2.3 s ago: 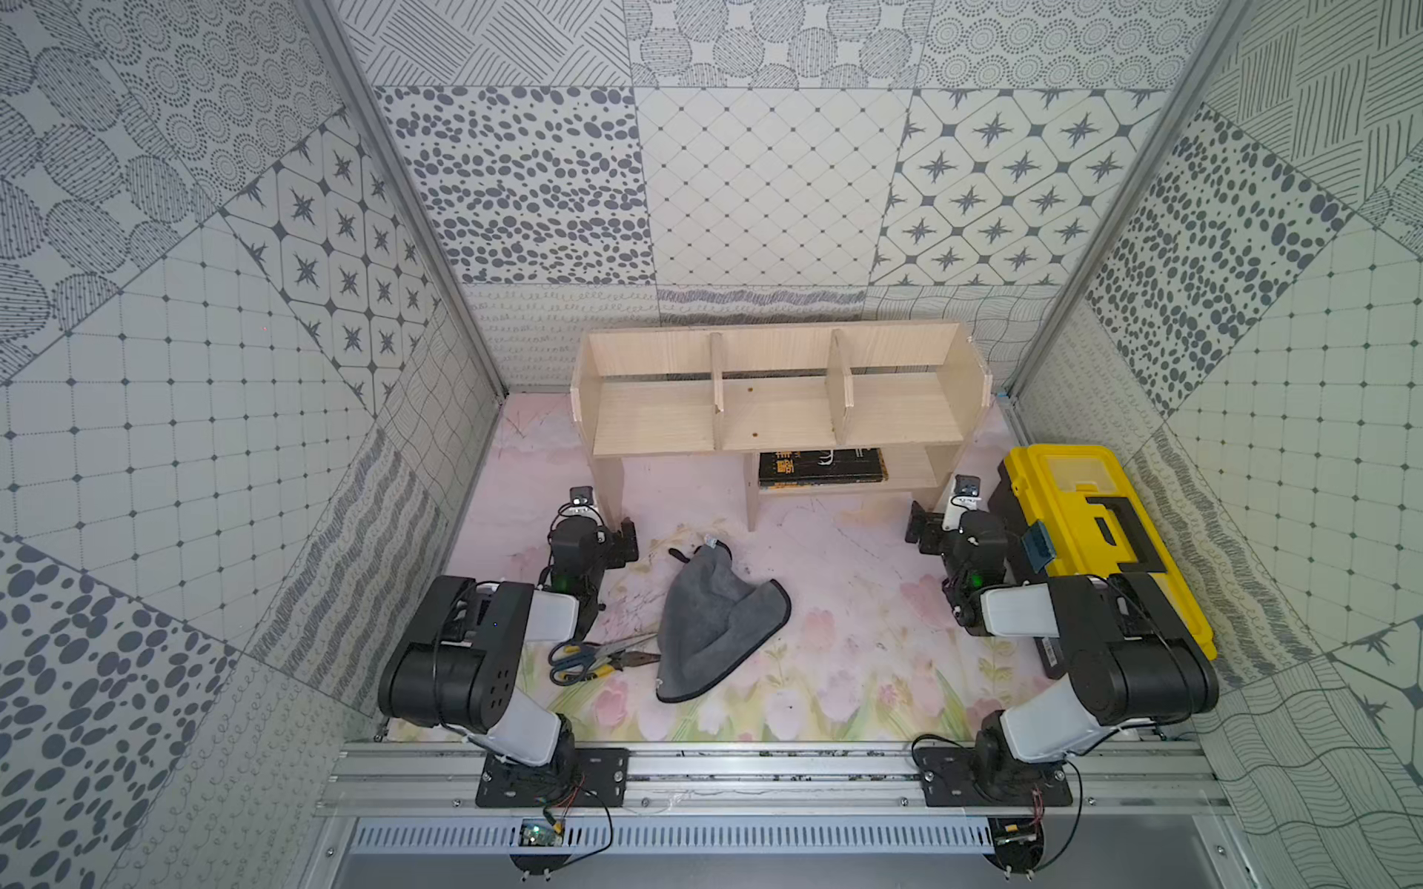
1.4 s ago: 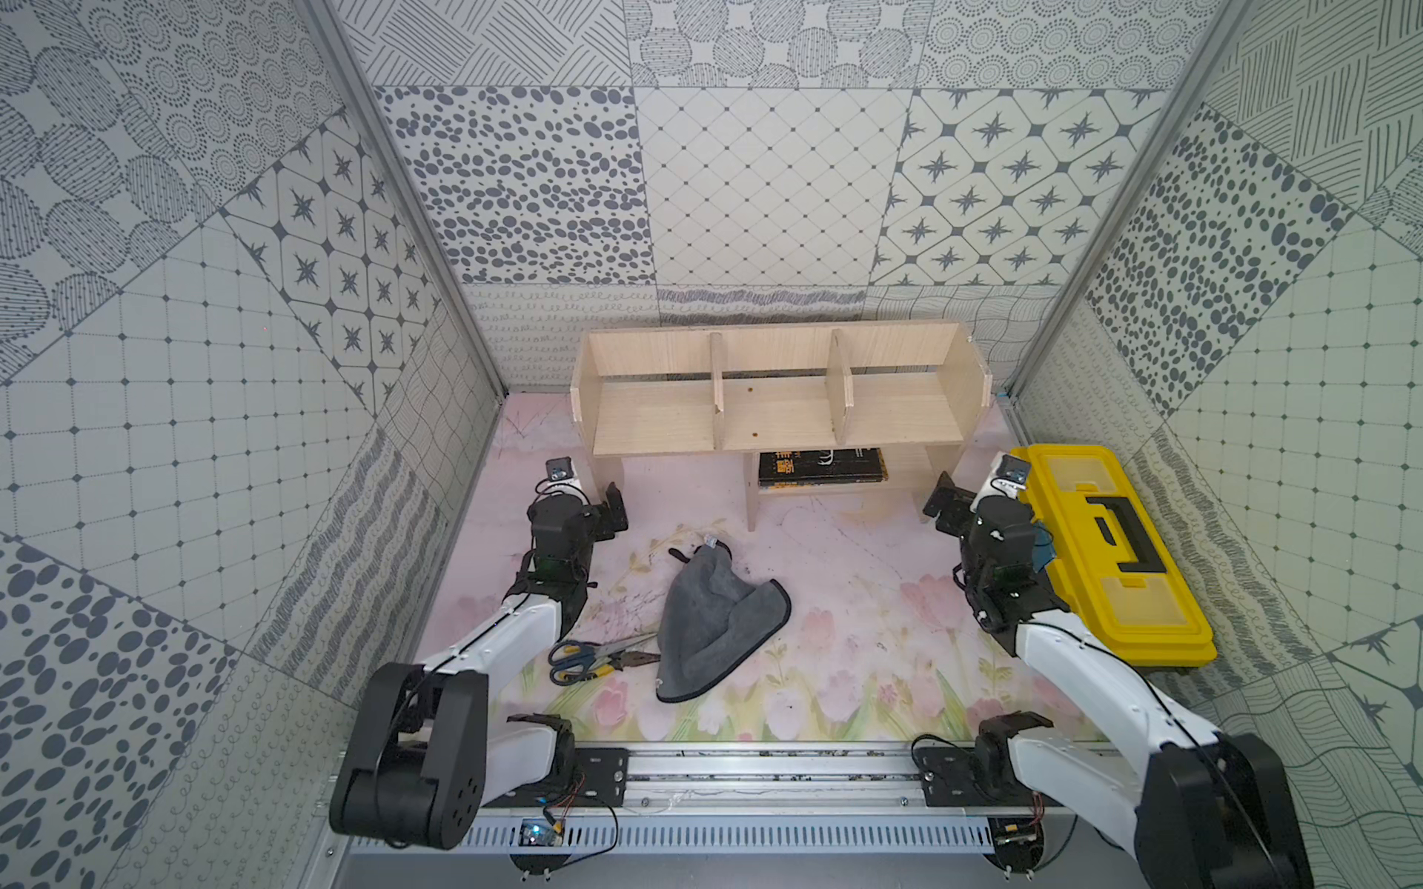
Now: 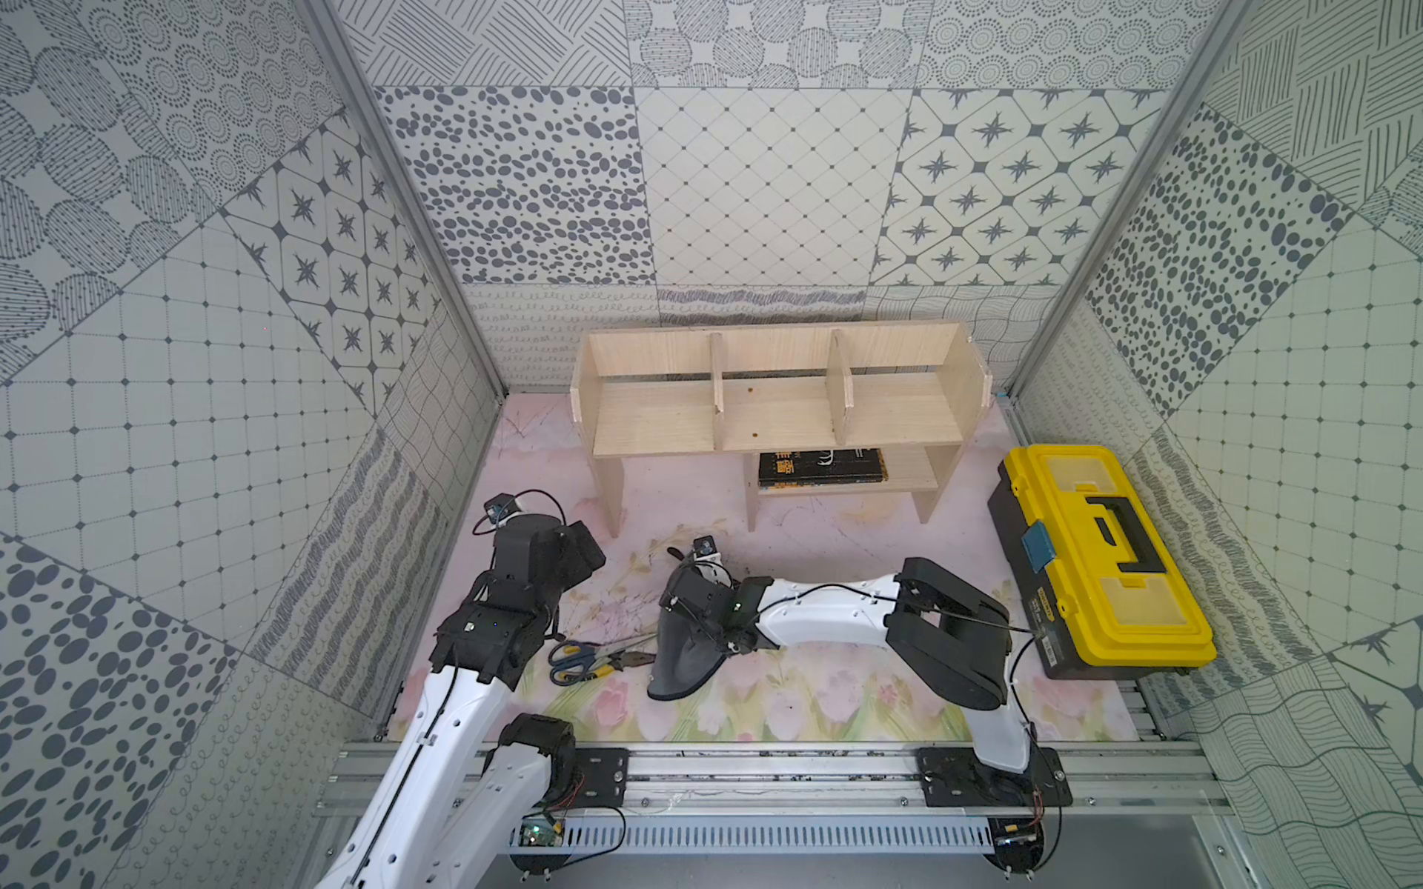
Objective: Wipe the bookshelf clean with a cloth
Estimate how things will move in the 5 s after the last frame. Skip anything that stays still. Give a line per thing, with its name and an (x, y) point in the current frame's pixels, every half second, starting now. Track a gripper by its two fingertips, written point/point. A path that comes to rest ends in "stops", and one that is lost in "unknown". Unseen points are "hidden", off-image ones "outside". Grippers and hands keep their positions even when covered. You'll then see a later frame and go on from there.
grey and green cloth: (696, 629) (736, 587) (750, 539) (765, 526) (845, 529) (810, 533) (856, 529) (943, 506) (857, 485) (811, 486) (907, 474)
robot's left gripper: (532, 561)/(584, 531) (529, 489)/(585, 457) (569, 413)/(609, 395) (582, 412)/(604, 404) stops
robot's right gripper: (700, 607)/(726, 600) (769, 597)/(773, 597) (760, 494)/(765, 494) (766, 530)/(771, 530) (866, 512)/(870, 513) (780, 509)/(784, 509) (885, 508)/(889, 510) (970, 483)/(974, 486) (858, 461)/(862, 461) (826, 459)/(831, 460) (970, 461)/(975, 463)

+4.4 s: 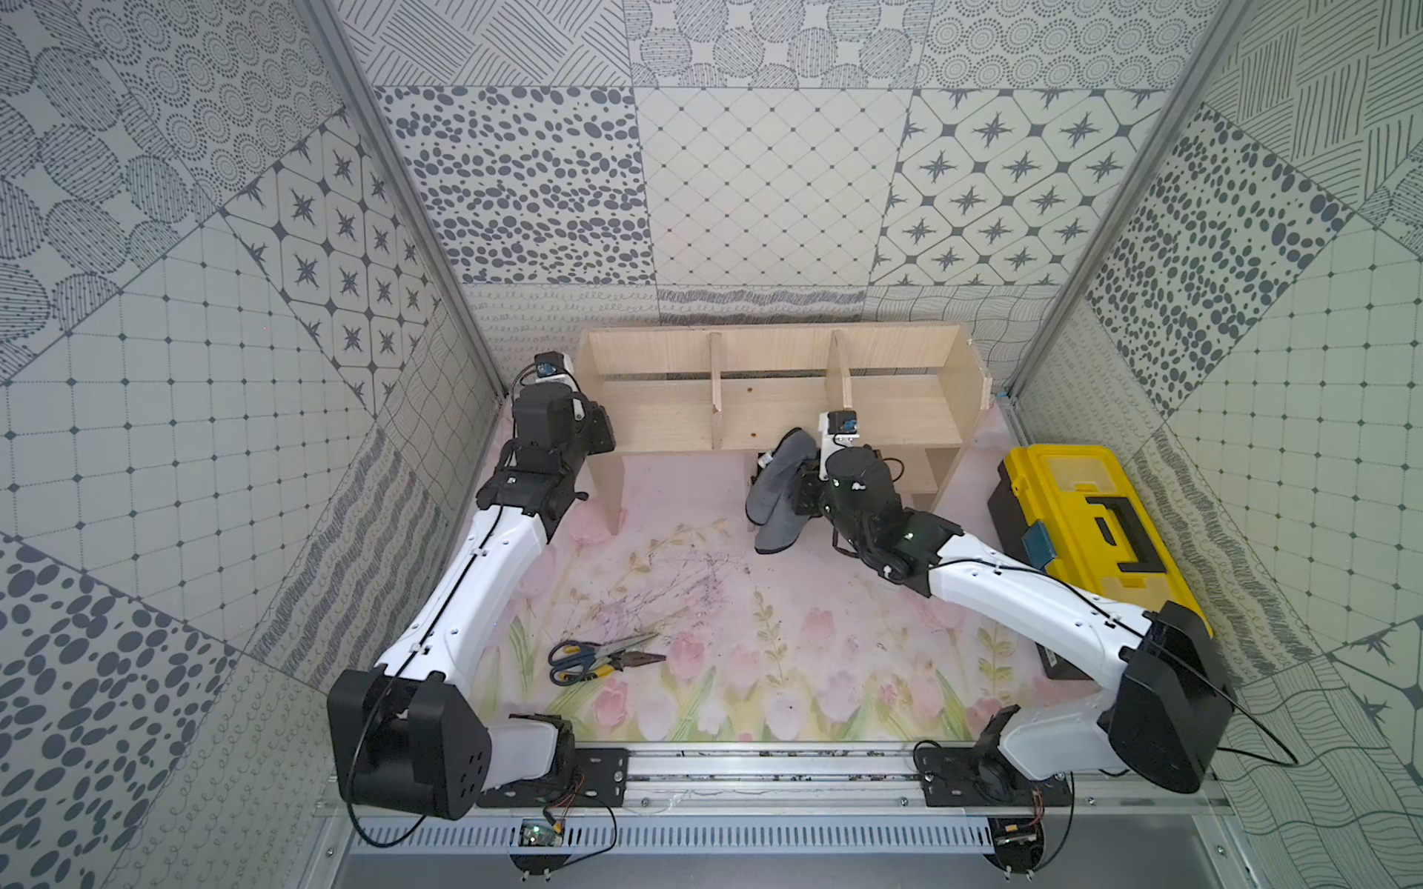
grey and green cloth: (780, 489) (921, 473) (814, 480) (782, 481) (942, 473) (921, 530) (920, 487) (928, 484) (928, 490) (784, 480) (737, 503)
robot's right gripper: (802, 460)/(807, 460) (978, 461)/(983, 463) (825, 459)/(830, 458) (785, 450)/(789, 450) (979, 456)/(984, 459) (953, 519)/(958, 521) (958, 454)/(962, 456) (956, 525)/(960, 527) (950, 461)/(954, 464) (792, 455)/(797, 455) (752, 462)/(757, 462)

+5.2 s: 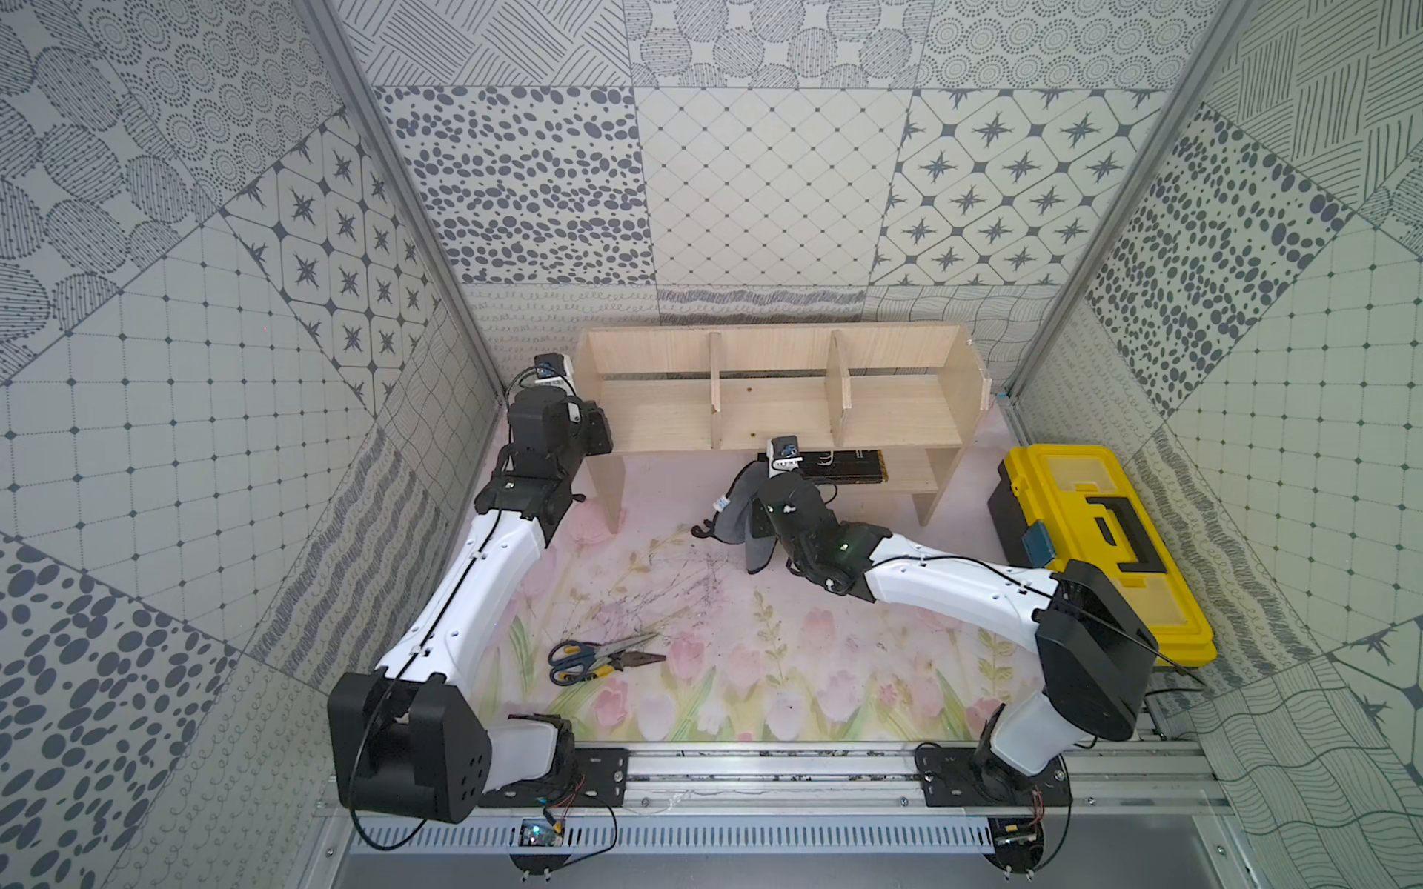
grey and green cloth: (747, 513) (727, 512) (627, 491) (703, 481) (677, 471) (619, 486) (597, 515) (638, 571) (723, 476) (728, 498) (739, 507)
wooden bookshelf: (778, 413) (776, 413) (774, 413) (776, 413) (744, 396) (726, 385) (728, 386) (732, 389) (748, 393) (761, 396) (763, 396)
black tool bit case: (821, 467) (818, 467) (818, 467) (820, 467) (794, 442) (779, 425) (780, 428) (783, 431) (795, 438) (804, 443) (805, 446)
robot's left gripper: (582, 407)/(594, 405) (581, 407)/(592, 406) (580, 408)/(592, 406) (581, 411)/(603, 404) (564, 411)/(574, 410) (549, 413)/(559, 410) (551, 408)/(561, 406) (552, 398)/(562, 397) (563, 390)/(573, 389) (578, 390)/(588, 389) (579, 387)/(588, 387)
robot's right gripper: (762, 486)/(767, 485) (743, 481)/(748, 481) (626, 449)/(631, 448) (729, 456)/(734, 455) (689, 437)/(694, 436) (614, 485)/(620, 483) (588, 466)/(593, 465) (651, 546)/(656, 544) (740, 414)/(745, 414) (745, 502)/(749, 501) (745, 427)/(750, 426)

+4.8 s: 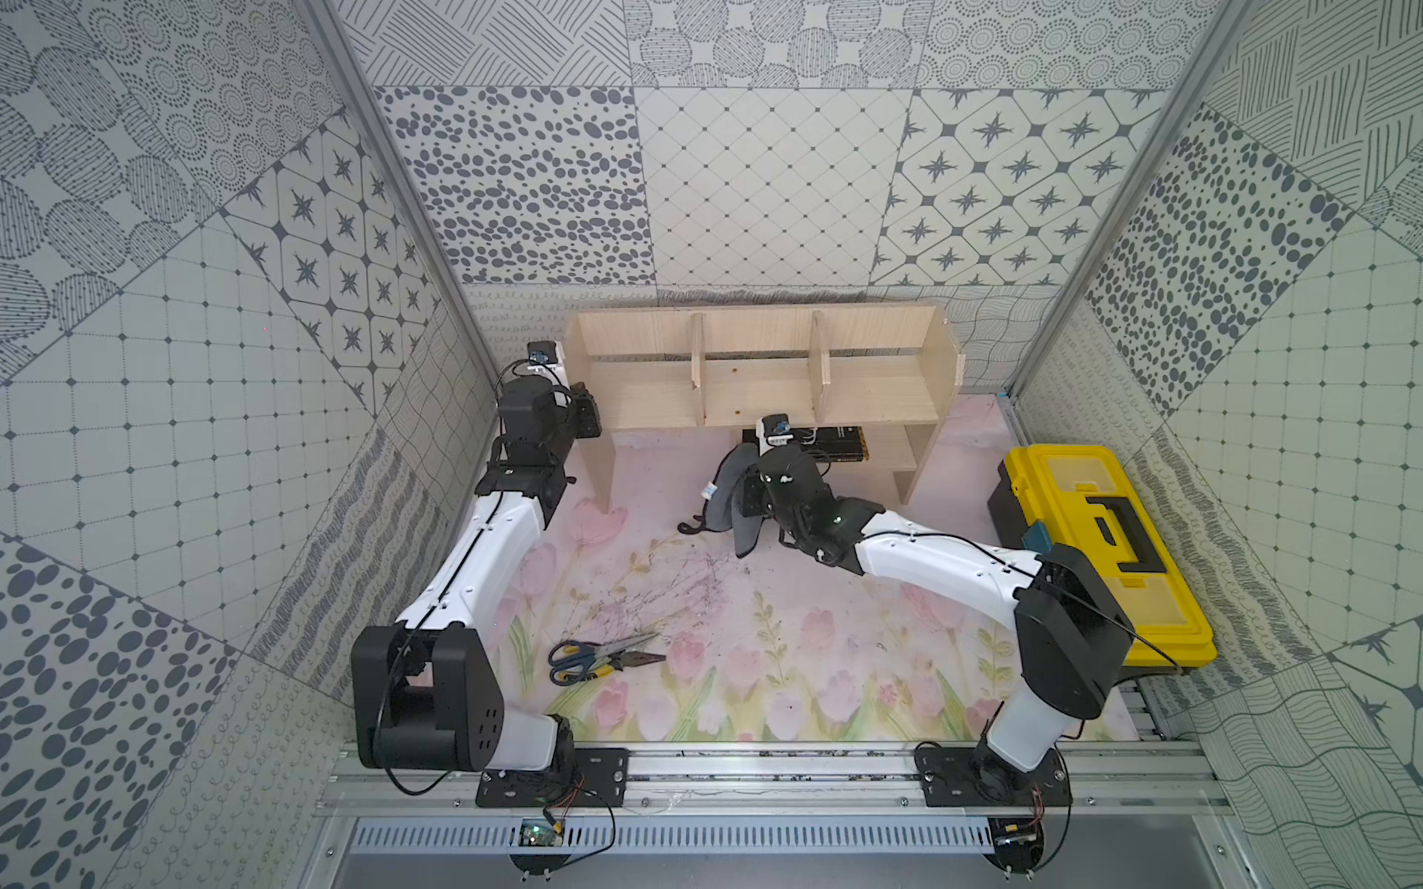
grey and green cloth: (736, 496) (743, 524) (783, 527) (915, 406) (891, 423) (890, 435) (912, 453) (903, 447) (916, 439) (896, 423) (899, 420)
wooden bookshelf: (763, 396) (764, 397) (769, 405) (767, 416) (770, 422) stops
black tool bit case: (805, 444) (805, 448) (809, 457) (809, 474) stops
robot's left gripper: (579, 389)/(589, 389) (580, 385)/(590, 385) (580, 397)/(590, 397) (578, 408)/(588, 408) (577, 436)/(602, 430) (570, 435)/(600, 423) (573, 431)/(602, 421) (576, 422)/(590, 419) stops
robot's right gripper: (746, 469)/(751, 468) (745, 459)/(750, 459) (794, 498)/(799, 497) (934, 365)/(940, 366) (877, 411)/(904, 413) (884, 395)/(946, 403) (899, 423)/(904, 424) (896, 388)/(903, 389) (929, 408)/(936, 410) (871, 360)/(878, 361) (916, 416)/(923, 418)

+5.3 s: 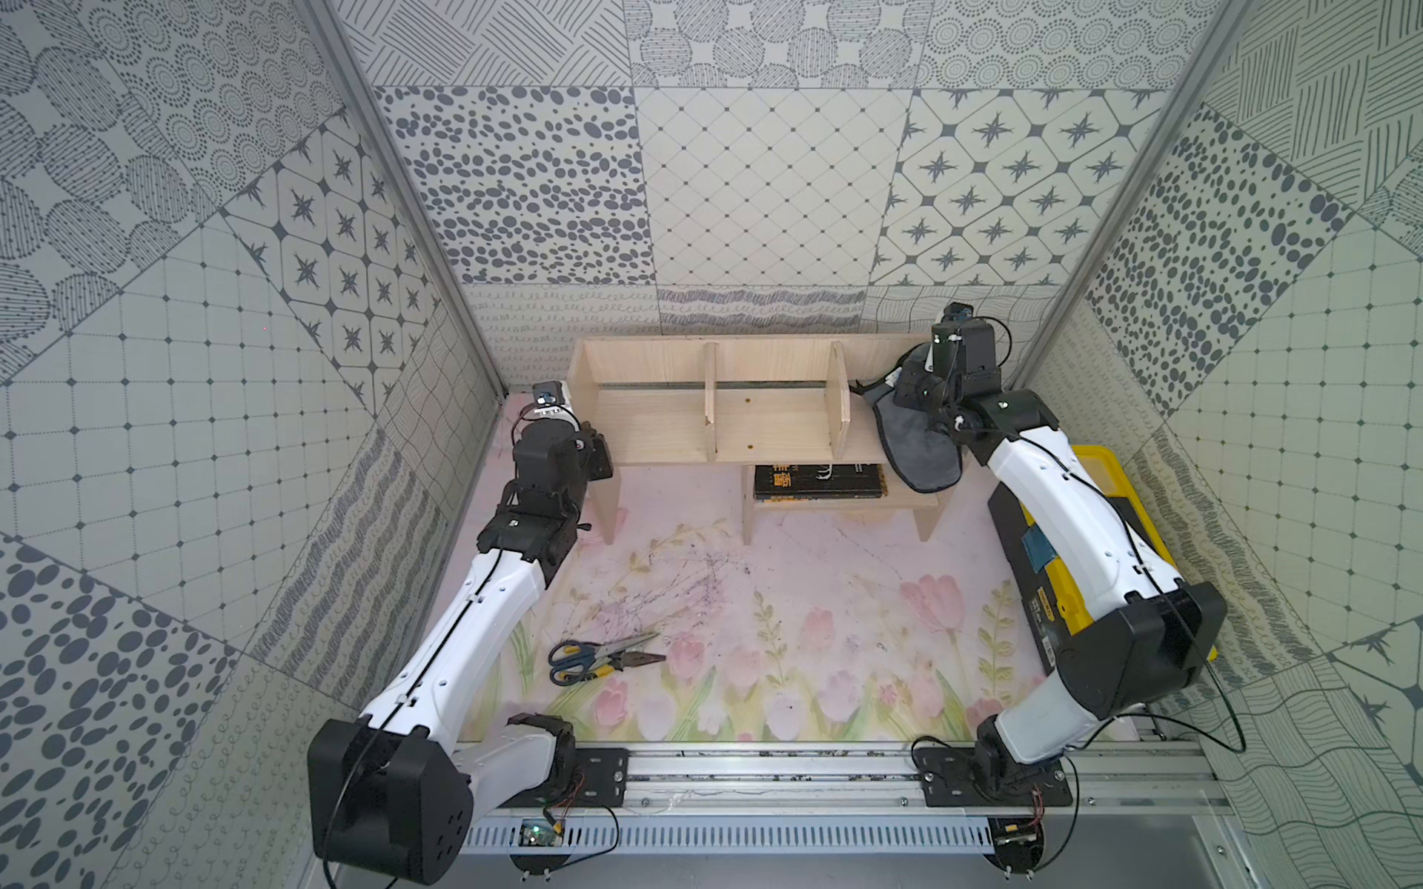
grey and green cloth: (916, 424) (901, 432) (928, 458) (921, 441) (908, 389) (895, 420) (893, 445) (837, 416) (752, 372) (776, 406) (781, 414)
robot's left gripper: (575, 429)/(587, 427) (577, 407)/(589, 405) (577, 404)/(589, 403) (578, 407)/(590, 406) (567, 418)/(591, 412) (544, 437)/(588, 418) (542, 408)/(586, 389) (568, 417)/(591, 408) stops
robot's right gripper: (915, 375)/(922, 376) (872, 397)/(878, 398) (927, 419)/(934, 421) (925, 434)/(932, 435) (914, 337)/(921, 339) (870, 411)/(877, 412) (878, 422)/(923, 425) (894, 365)/(900, 365) (752, 301)/(757, 300) (783, 394)/(789, 393) (755, 418)/(789, 408)

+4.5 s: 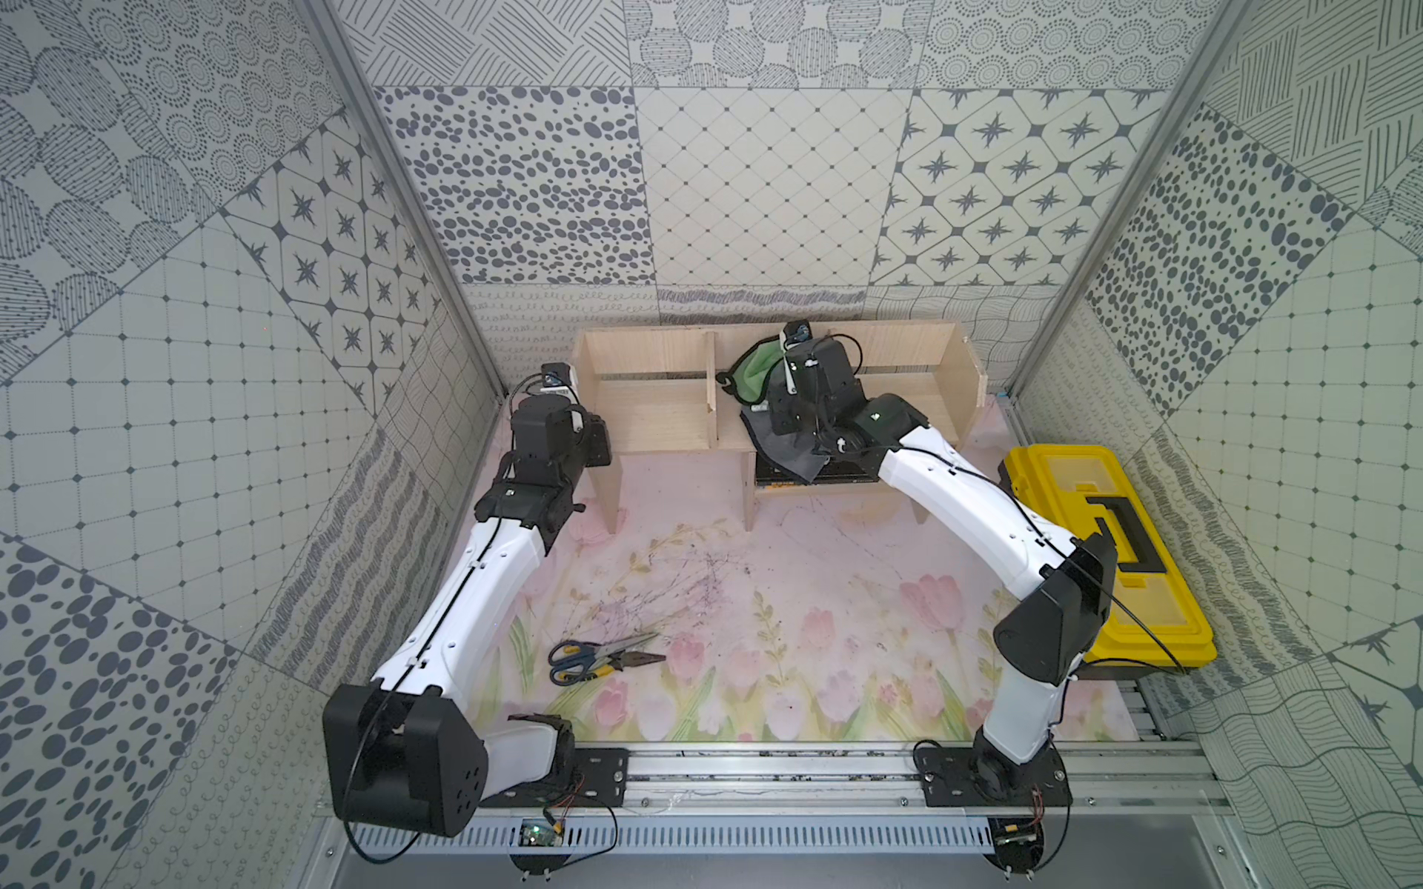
grey and green cloth: (778, 409) (781, 414) (777, 418) (764, 419) (789, 420) (820, 385) (836, 374) (798, 449) (791, 463) (740, 435) (699, 418)
robot's left gripper: (578, 418)/(588, 417) (578, 418)/(588, 417) (578, 418)/(587, 417) (578, 418)/(587, 417) (579, 416)/(588, 415) (577, 415)/(592, 413) (556, 396)/(599, 386) (754, 443)/(798, 496) (806, 478)/(819, 499) (750, 443)/(755, 448) (645, 366)/(651, 367)
robot's right gripper: (781, 394)/(791, 392) (755, 420)/(789, 411) (779, 381)/(783, 381) (741, 406)/(745, 405) (786, 384)/(790, 383) (753, 364)/(757, 363) (849, 342)/(853, 342) (799, 423)/(801, 422) (777, 446)/(778, 445) (836, 397)/(867, 400) (967, 365)/(1020, 379)

